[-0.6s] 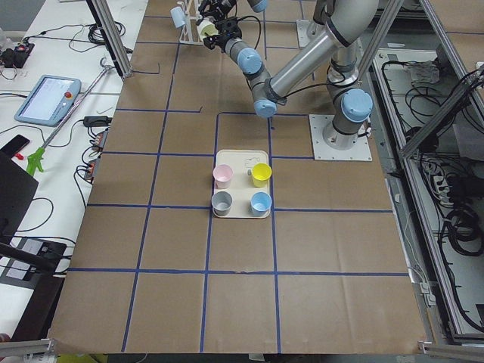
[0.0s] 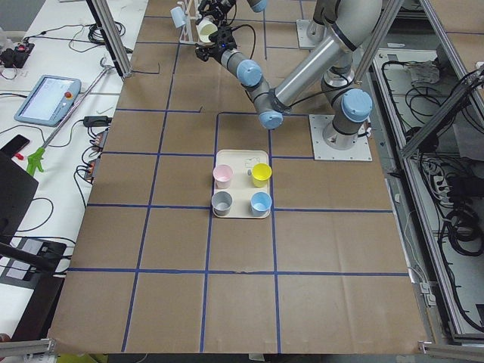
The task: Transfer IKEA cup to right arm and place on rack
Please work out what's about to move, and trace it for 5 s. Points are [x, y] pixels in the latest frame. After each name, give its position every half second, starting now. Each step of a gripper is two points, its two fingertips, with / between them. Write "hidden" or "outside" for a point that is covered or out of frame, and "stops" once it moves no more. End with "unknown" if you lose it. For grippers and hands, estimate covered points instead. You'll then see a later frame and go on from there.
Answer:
pale cream cup: [206, 30] hidden hidden hidden hidden hidden hidden hidden hidden hidden [184, 5]
robot's left gripper: [197, 46]/[215, 36] [175, 58]/[191, 44] [163, 71]/[171, 53] [195, 73]/[197, 57] [218, 66]/[219, 51] [226, 67]/[227, 51] [224, 66]/[225, 50] stops
robot's right gripper: [198, 26]/[207, 37] [189, 16]/[197, 27] outside/[187, 6] outside outside outside outside outside outside outside outside

